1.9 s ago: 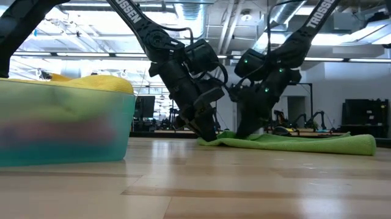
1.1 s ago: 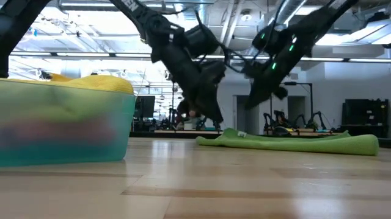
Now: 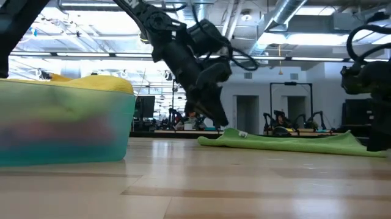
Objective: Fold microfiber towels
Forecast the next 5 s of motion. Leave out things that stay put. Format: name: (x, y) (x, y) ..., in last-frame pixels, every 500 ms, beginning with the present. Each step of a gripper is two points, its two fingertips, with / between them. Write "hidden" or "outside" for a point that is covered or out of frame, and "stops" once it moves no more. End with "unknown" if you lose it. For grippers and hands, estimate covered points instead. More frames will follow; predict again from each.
green microfiber towel: (291, 144) (298, 145) (298, 145) (298, 145) (296, 143) (288, 139) (291, 126) (288, 129) (290, 136) (290, 139) (291, 142)
robot's left gripper: (228, 123)/(228, 123) (220, 112)/(220, 112) (214, 140)/(208, 144) (213, 143)/(207, 148) (206, 148)/(205, 148) (182, 140)/(182, 140) (204, 97)/(204, 97) (209, 109)/(209, 109) (204, 130)/(204, 130) (215, 120)/(215, 120) (231, 102)/(235, 96)
robot's right gripper: (373, 153)/(373, 154) (377, 131)/(377, 132) (386, 130)/(383, 135) (388, 147)/(380, 147) outside outside (385, 104)/(385, 104) (357, 105)/(358, 106) (353, 118)/(355, 117) (358, 124)/(363, 122) (333, 95)/(340, 98)

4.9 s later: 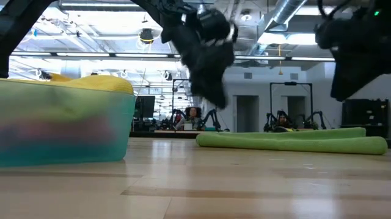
green microfiber towel: (291, 142) (291, 142) (294, 144) (288, 144) (288, 144) (288, 143) (288, 142) (272, 134) (265, 130) (262, 128) (254, 125)
robot's left gripper: (220, 111)/(224, 108) (250, 110)/(251, 109) (239, 147)/(239, 147) (251, 106)/(251, 106) (275, 123)/(275, 123) (266, 140)/(266, 140) (267, 150)/(267, 150) (271, 145)/(271, 145) (218, 113)/(218, 113) (196, 146)/(196, 146) (208, 146)/(208, 146)
robot's right gripper: (334, 97)/(341, 100) (352, 126)/(359, 126) (358, 146)/(366, 146) (359, 121)/(372, 125) (359, 127)/(390, 134) (351, 147)/(379, 152) (352, 138)/(355, 139) (294, 102)/(296, 103) (282, 97)/(284, 98) (276, 92)/(278, 93) (241, 86)/(242, 88)

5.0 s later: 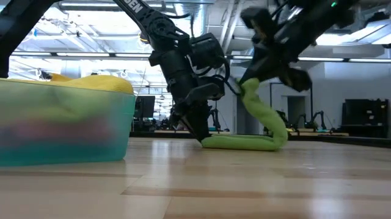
green microfiber towel: (254, 125) (247, 131) (246, 131) (250, 135) (254, 134) (254, 134) (254, 134) (252, 134) (246, 137) stops
robot's left gripper: (207, 146)/(207, 146) (209, 146)/(209, 146) (210, 146)/(210, 146) (211, 144)/(211, 144) (215, 137)/(215, 137) (215, 135)/(215, 135) (217, 133)/(217, 133) (215, 117)/(215, 117) (226, 68)/(226, 68) (216, 100)/(216, 100) (198, 127)/(198, 127)
robot's right gripper: (243, 84)/(244, 86) (224, 100)/(226, 102) (221, 93)/(229, 102) (236, 79)/(246, 90) (255, 114)/(263, 117) (258, 81)/(266, 87) (277, 102)/(283, 104) (272, 144)/(279, 143) (265, 110)/(271, 112) (275, 106)/(281, 108) (277, 107)/(283, 109)

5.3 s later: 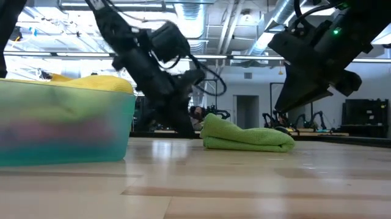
robot's left gripper: (193, 136)/(193, 136) (204, 133)/(209, 126) (212, 123)/(219, 110) (207, 131)/(216, 118) (218, 119)/(219, 118) (215, 126)/(215, 126) (216, 124)/(217, 123) (212, 128)/(221, 119) (213, 90)/(219, 74) (223, 120)/(223, 119) (219, 137)/(220, 136)
robot's right gripper: (277, 107)/(283, 109) (280, 108)/(286, 111) (281, 109)/(287, 111) (282, 109)/(287, 111) (281, 109)/(287, 111) (280, 102)/(286, 104) (267, 106)/(273, 109) (266, 126)/(272, 128) (265, 118)/(271, 121) (265, 103)/(271, 107) (260, 120)/(266, 124)

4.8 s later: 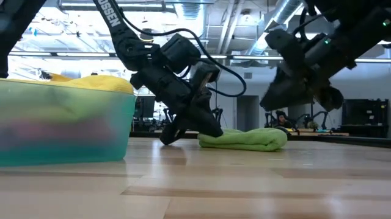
green microfiber towel: (243, 139) (244, 139) (244, 139) (245, 139) (244, 138) (241, 137) (174, 49) (88, 27) (51, 62) (52, 82) (52, 86)
robot's left gripper: (219, 137)/(220, 136) (220, 134)/(221, 133) (225, 90)/(226, 88) (194, 9)/(195, 7) (166, 7)/(166, 5) outside outside outside outside outside outside
robot's right gripper: (262, 105)/(268, 109) (264, 138)/(270, 142) (261, 79)/(265, 86) (235, 108)/(239, 111) (244, 151)/(246, 150) (235, 142)/(236, 142) (180, 54)/(181, 56) (104, 10)/(105, 13) (70, 51)/(74, 58) (86, 58)/(104, 83) outside

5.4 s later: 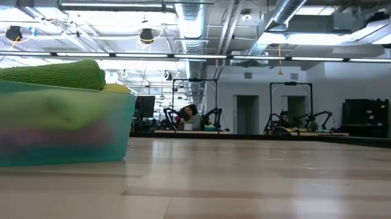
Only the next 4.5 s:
robot's left gripper: outside outside (88, 13)/(87, 11) (96, 36)/(95, 35) (95, 46)/(95, 44) stops
robot's right gripper: outside outside/(296, 4) (320, 5)/(305, 26) (316, 27)/(303, 45) (313, 40)/(302, 57) stops

